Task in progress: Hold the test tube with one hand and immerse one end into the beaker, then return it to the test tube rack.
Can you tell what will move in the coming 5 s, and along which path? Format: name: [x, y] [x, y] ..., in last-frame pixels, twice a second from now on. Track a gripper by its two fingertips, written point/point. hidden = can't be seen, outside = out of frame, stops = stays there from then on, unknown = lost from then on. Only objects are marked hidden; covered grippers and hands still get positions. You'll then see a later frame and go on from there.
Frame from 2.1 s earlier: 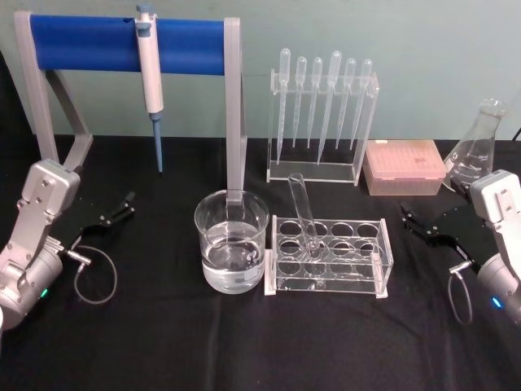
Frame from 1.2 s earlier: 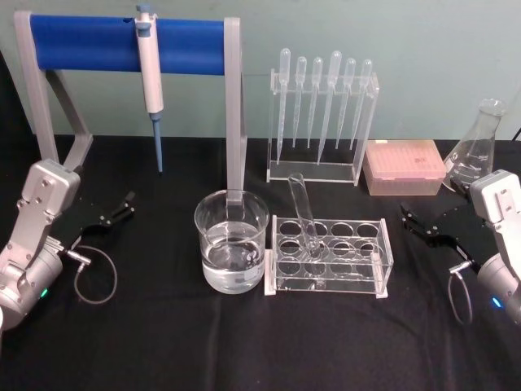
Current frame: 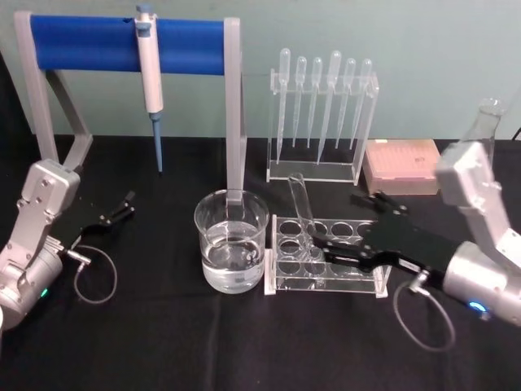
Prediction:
glass test tube: [308, 230] [308, 230] [312, 216] [315, 203] [319, 190] [325, 175] stops
robot's right gripper: [322, 242]/[357, 202] [284, 237]/[317, 196] [281, 232]/[306, 201] [289, 216]/[300, 204] [304, 176]/[313, 168] [312, 157]/[321, 149] stops

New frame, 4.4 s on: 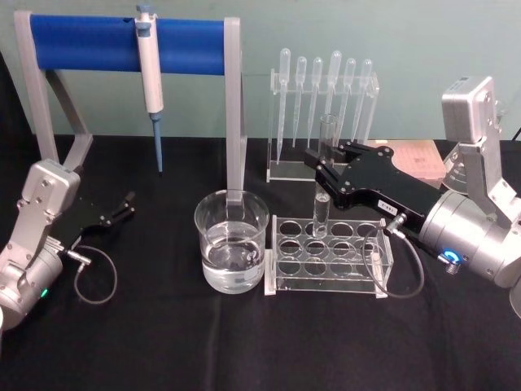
glass test tube: [324, 177] [324, 177] [324, 177] [318, 174] [287, 161] [256, 149] [241, 172] [237, 210] stops
robot's right gripper: [310, 159]/[320, 151] [310, 159]/[320, 151] [310, 159]/[320, 151] [310, 159]/[320, 151] [309, 157]/[318, 149] [253, 119]/[263, 110] [220, 159]/[230, 151] [222, 199]/[231, 191] stops

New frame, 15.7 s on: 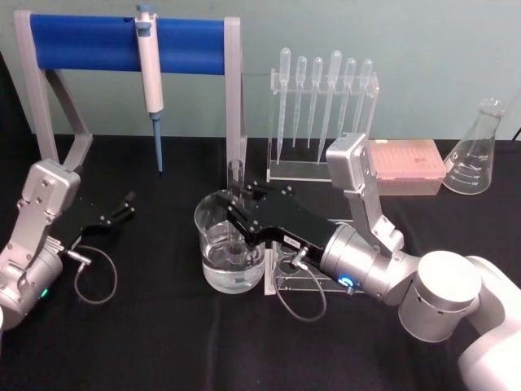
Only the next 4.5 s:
glass test tube: [235, 213] [241, 165] [279, 137] [320, 170] [321, 191] [317, 202] [315, 215] [312, 223] [311, 225] [310, 227]
robot's right gripper: [221, 199]/[230, 191] [216, 147]/[225, 138] [276, 110]/[286, 100] [310, 156]/[320, 147] [305, 176]/[314, 167] [304, 185]/[314, 177] [299, 202]/[308, 193] [294, 215]/[310, 200] [340, 237]/[376, 208] [407, 214]/[456, 193]

